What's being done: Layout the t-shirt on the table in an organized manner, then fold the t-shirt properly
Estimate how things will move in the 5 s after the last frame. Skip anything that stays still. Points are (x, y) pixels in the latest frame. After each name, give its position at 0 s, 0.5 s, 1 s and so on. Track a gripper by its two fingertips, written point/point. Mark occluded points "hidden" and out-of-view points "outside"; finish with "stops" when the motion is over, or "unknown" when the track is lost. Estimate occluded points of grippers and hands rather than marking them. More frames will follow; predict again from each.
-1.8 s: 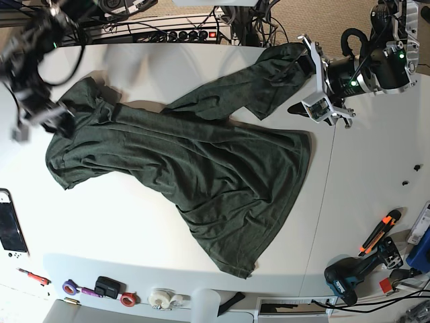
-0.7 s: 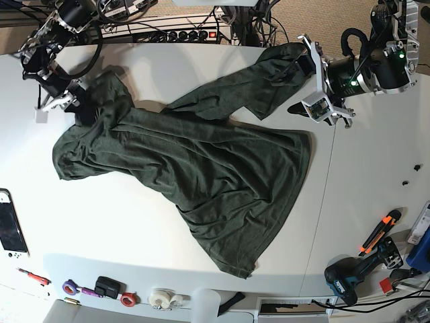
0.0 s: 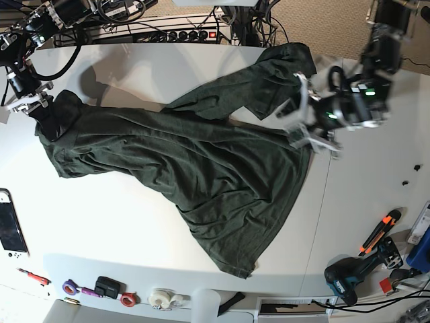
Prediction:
dark green shirt: (197, 155) (196, 155) (195, 154) (189, 145) (193, 130) (193, 122) (197, 134) (223, 153) (214, 150) (201, 149) (201, 152)
robot's left gripper: (292, 141)/(281, 121) (294, 154)/(290, 134) (306, 160)/(305, 159) (290, 143)/(289, 142) (320, 134)/(320, 133) (337, 116)/(336, 115) (366, 204)/(365, 203) outside (344, 263)/(343, 263) (305, 281)/(304, 280) (316, 292)/(293, 278)
robot's right gripper: (60, 134)/(59, 133) (54, 135)/(53, 135) (50, 134)/(49, 134) (44, 116)/(43, 116) (14, 94)/(13, 93) (1, 94)/outside (5, 116)/(3, 116) (22, 138)/(20, 138) (22, 158)/(20, 158) (55, 199)/(54, 199) (40, 226)/(21, 216)

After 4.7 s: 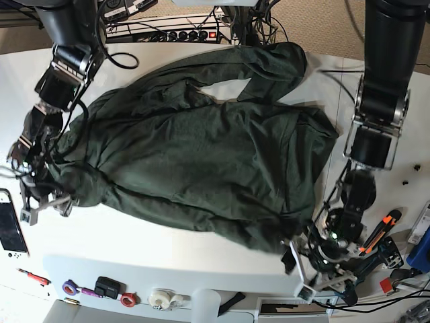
robot's left gripper: (318, 291)/(291, 276) (322, 270)/(311, 260) (343, 217)/(342, 217) (341, 204)/(340, 204) (244, 203)/(237, 195) (254, 156)/(254, 156) (255, 162)/(255, 161) stops
robot's right gripper: (72, 209)/(53, 202) (18, 210)/(0, 201) (9, 132)/(9, 132) (69, 115)/(57, 113) (93, 120)/(79, 119) (91, 130)/(90, 130) (89, 138)/(82, 138) (82, 111)/(72, 106) (99, 111)/(88, 106) (81, 105)/(80, 105) (36, 85)/(35, 84)

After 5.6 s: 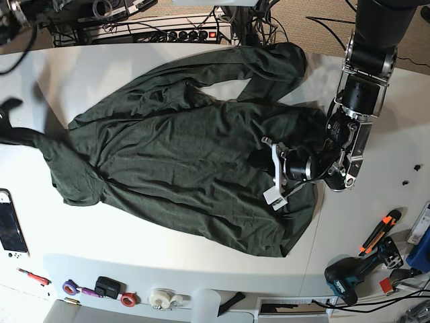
robot's left gripper: (251, 165)/(251, 164) (251, 166)/(251, 165) (251, 164)/(251, 164) (254, 163)/(251, 159) (254, 164)/(248, 159) stops
robot's right gripper: outside (45, 246)/(43, 246) (44, 297)/(35, 294) (64, 224)/(55, 223) (68, 126)/(63, 123) (59, 142)/(48, 133) (74, 149)/(65, 140) (64, 176)/(62, 174) (76, 201)/(72, 199) (54, 179)/(49, 169) (88, 132)/(85, 126)

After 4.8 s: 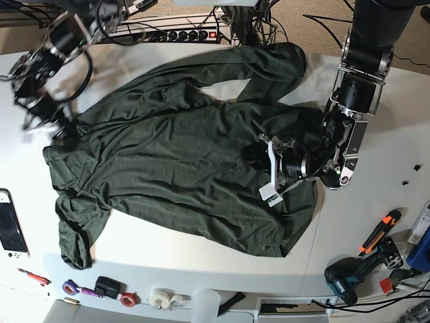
dark green shirt: (198, 157) (198, 157) (198, 157) (198, 157) (196, 156) (190, 153) (186, 151) stops
robot's left gripper: (252, 165)/(245, 158) (252, 165)/(245, 158) (252, 165)/(245, 158) (252, 165)/(245, 158) (263, 191)/(251, 181) (297, 166)/(287, 157) (316, 135)/(306, 123) (346, 150)/(334, 137) (349, 153)/(337, 138) (335, 149)/(332, 130) (329, 139)/(327, 121)
robot's right gripper: (81, 146)/(77, 139) (77, 120)/(74, 114) (74, 122)/(71, 113) (93, 131)/(89, 121) (99, 119)/(99, 118) (71, 108)/(70, 108) stops

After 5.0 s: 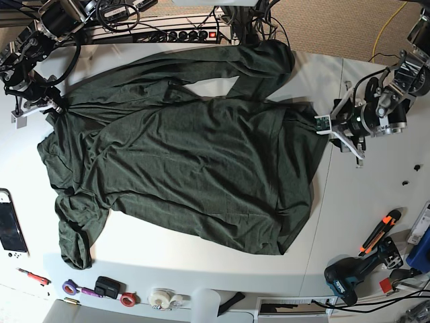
dark green shirt: (185, 151) (185, 151) (185, 151) (175, 149) (161, 145) (158, 141) (159, 137) (159, 137) (159, 137) (159, 138) (158, 142)
robot's left gripper: (331, 140)/(328, 122) (321, 141)/(319, 123) (312, 137)/(310, 126) (311, 135)/(310, 134) (328, 141)/(328, 139) (336, 116)/(332, 104) (330, 144)/(324, 127) (268, 106)/(261, 90) (249, 104)/(242, 88) (239, 101)/(239, 100) (275, 148)/(274, 148)
robot's right gripper: (68, 108)/(68, 108) (68, 108)/(67, 108) (68, 109)/(68, 109) (48, 115)/(47, 115) (8, 123)/(7, 122) (16, 119)/(15, 118) stops

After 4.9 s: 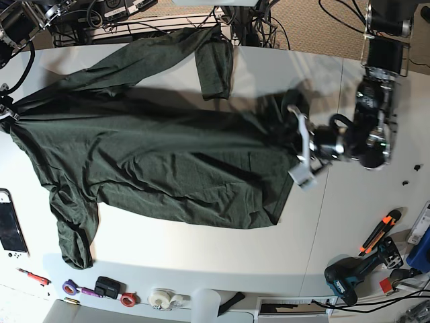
dark green shirt: (158, 142) (157, 143) (158, 144) (156, 144) (155, 144) (154, 143) (154, 142) (156, 142) (160, 164) (163, 186) (176, 233)
robot's left gripper: (270, 144)/(269, 144) (282, 172)/(282, 171) (294, 202)/(293, 201) (307, 167)/(297, 153) (306, 139)/(296, 125) (293, 143)/(282, 132) (300, 141)/(289, 130) (311, 130)/(309, 128) (323, 154)/(322, 152) (315, 252)/(313, 250) outside
robot's right gripper: (17, 116)/(17, 116) (17, 116)/(17, 116) (17, 116)/(17, 116) (17, 116)/(17, 116) (17, 116)/(17, 116) (17, 116)/(17, 116) (17, 116)/(17, 116) (17, 116)/(17, 116) (59, 96)/(58, 96) (74, 206)/(73, 205) (22, 297)/(21, 296)

